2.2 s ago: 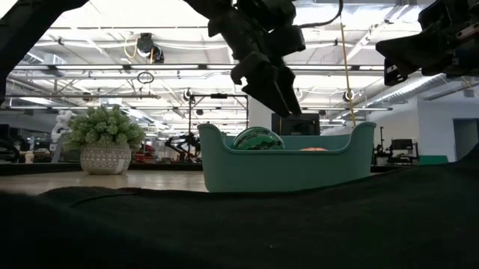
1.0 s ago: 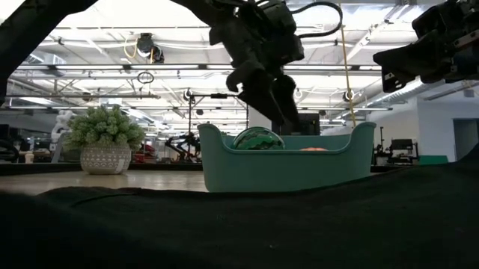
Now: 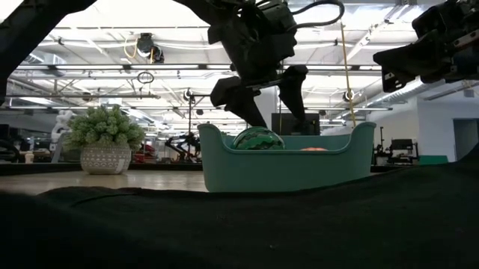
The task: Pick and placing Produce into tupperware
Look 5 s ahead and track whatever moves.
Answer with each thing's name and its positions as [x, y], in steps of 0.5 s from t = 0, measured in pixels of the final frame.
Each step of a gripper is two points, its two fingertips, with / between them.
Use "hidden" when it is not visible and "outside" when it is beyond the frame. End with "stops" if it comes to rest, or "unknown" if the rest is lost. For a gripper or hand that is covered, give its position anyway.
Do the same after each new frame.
robot's left gripper: [303, 120]/[267, 135] [311, 112]/[276, 126] [309, 123]/[274, 134] [306, 87]/[278, 97] [278, 48]/[268, 52] [267, 54]/[267, 54] [219, 6]/[219, 6] outside outside [163, 23]/[163, 23] [125, 11]/[125, 11]

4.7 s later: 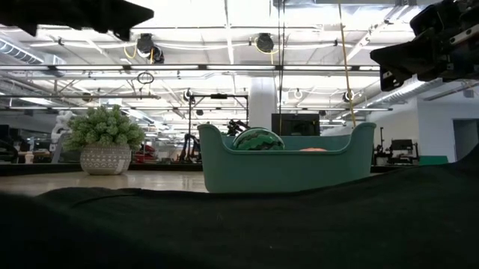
robot's left gripper: [154, 14]/[154, 14] [120, 6]/[120, 6] [131, 52]/[131, 52] [121, 58]/[121, 58] [119, 65]/[118, 65] stops
robot's right gripper: [373, 58]/[373, 58] [372, 57]/[372, 57] [372, 57]/[372, 57] [372, 57]/[372, 57] [358, 54]/[358, 54] [335, 45]/[335, 45] [314, 28]/[314, 28] [296, 25]/[296, 25] [279, 21]/[279, 21] [274, 33]/[274, 33] [278, 56]/[278, 56]

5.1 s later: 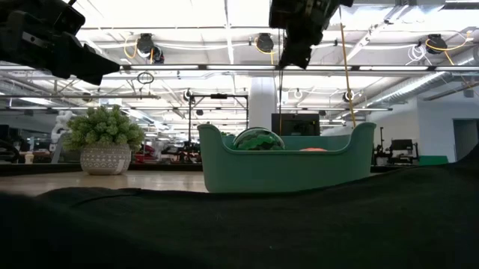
robot's left gripper: [119, 69]/[117, 68] [119, 69]/[117, 68] [119, 69]/[117, 68] [118, 71]/[116, 70] [117, 74]/[115, 73] [117, 86]/[115, 85] [125, 54]/[123, 53] [123, 62]/[122, 61] [123, 63]/[121, 63] stops
robot's right gripper: [281, 63]/[281, 63] [297, 77]/[297, 77] [294, 70]/[292, 71] [307, 75]/[284, 77] [301, 105]/[271, 96] [274, 94]/[277, 101] [271, 92]/[293, 107] [279, 118]/[304, 128] [278, 125]/[306, 133] [278, 140]/[309, 149] [280, 147]/[310, 156]

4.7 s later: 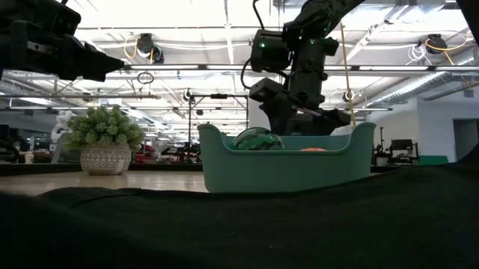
red toy pomegranate: hidden hidden hidden hidden hidden hidden hidden [270, 129] [271, 90] [275, 65] [273, 28]
robot's right gripper: [280, 146]/[310, 156] [281, 149]/[310, 158] [288, 163]/[315, 170] [281, 162]/[304, 169] [284, 163]/[304, 169] [286, 163]/[301, 168] [281, 162]/[296, 167] [273, 138]/[287, 146] [272, 86]/[283, 100] [281, 61]/[286, 79] [283, 24]/[284, 49]

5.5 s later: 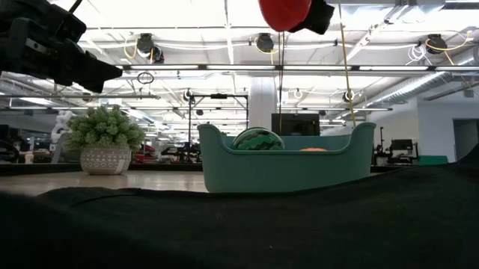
red toy pomegranate: [285, 7] [293, 12] [309, 36] [305, 47] [301, 59] [299, 73] [300, 91] [301, 106] [301, 115] [302, 124] [305, 132]
green toy watermelon: [259, 149] [259, 149] [259, 149] [259, 149] [259, 149] [259, 149] [259, 149] [258, 149] [255, 150] [252, 150] [248, 150]
orange toy fruit: [313, 167] [313, 167] [313, 167] [313, 167] [313, 167] [313, 167] [313, 167] [313, 167] [313, 167] [316, 167] [324, 167]
robot's right gripper: [298, 1]/[292, 29] [310, 8]/[301, 34] [328, 36]/[320, 56] [317, 30]/[314, 51] [320, 44]/[315, 66] [319, 82]/[312, 96] [321, 101]/[312, 113] [328, 108]/[317, 121] [332, 125]/[320, 132] [331, 142]/[317, 143] [332, 145]/[317, 145]

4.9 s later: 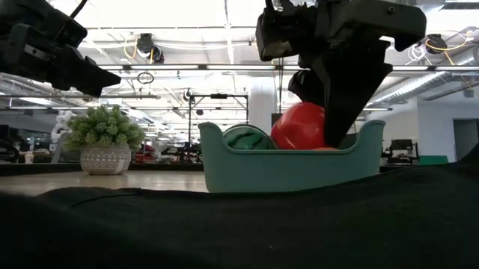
robot's left gripper: [120, 81]/[118, 80] [119, 82]/[117, 81] [119, 82]/[117, 81] [119, 83]/[117, 82] [119, 83]/[117, 82] [119, 83]/[117, 82] [119, 83]/[117, 82] [119, 83]/[117, 82] [119, 83]/[117, 82] [121, 74]/[119, 73] [126, 52]/[124, 52]
robot's right gripper: [332, 145]/[318, 146] [334, 143]/[320, 145] [333, 142]/[320, 147] [334, 138]/[323, 145] [336, 126]/[325, 136] [327, 109]/[320, 120] [326, 113]/[322, 120] [314, 91]/[312, 96] [312, 94]/[312, 95] [294, 62]/[294, 62] outside

